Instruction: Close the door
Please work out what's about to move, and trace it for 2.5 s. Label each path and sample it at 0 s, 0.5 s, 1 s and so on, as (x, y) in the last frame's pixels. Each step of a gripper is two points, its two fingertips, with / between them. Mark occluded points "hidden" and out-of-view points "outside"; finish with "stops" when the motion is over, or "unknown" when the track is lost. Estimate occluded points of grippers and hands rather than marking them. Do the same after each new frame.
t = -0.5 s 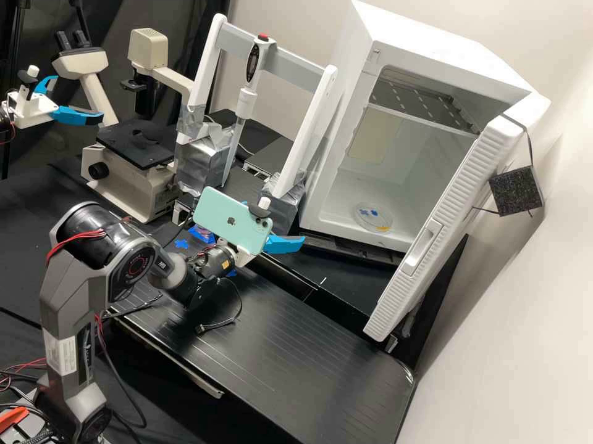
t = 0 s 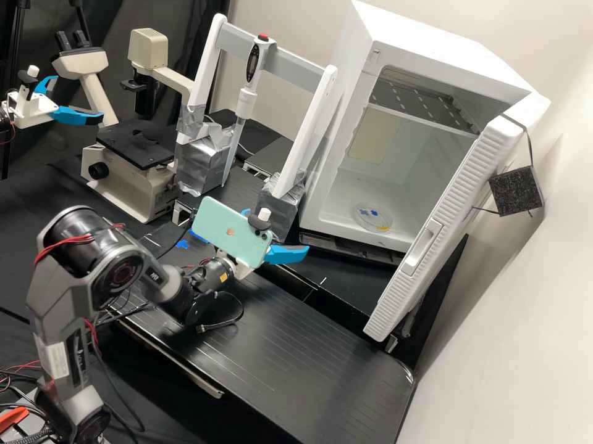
white incubator door: (461, 213) (461, 213) (461, 213) (459, 212) (446, 203) (422, 178)
robot's right gripper: (311, 252)/(243, 210) (361, 299)/(297, 221) (416, 349)/(364, 259) (421, 325)/(361, 244) (400, 308)/(338, 230) (347, 244)/(272, 192)

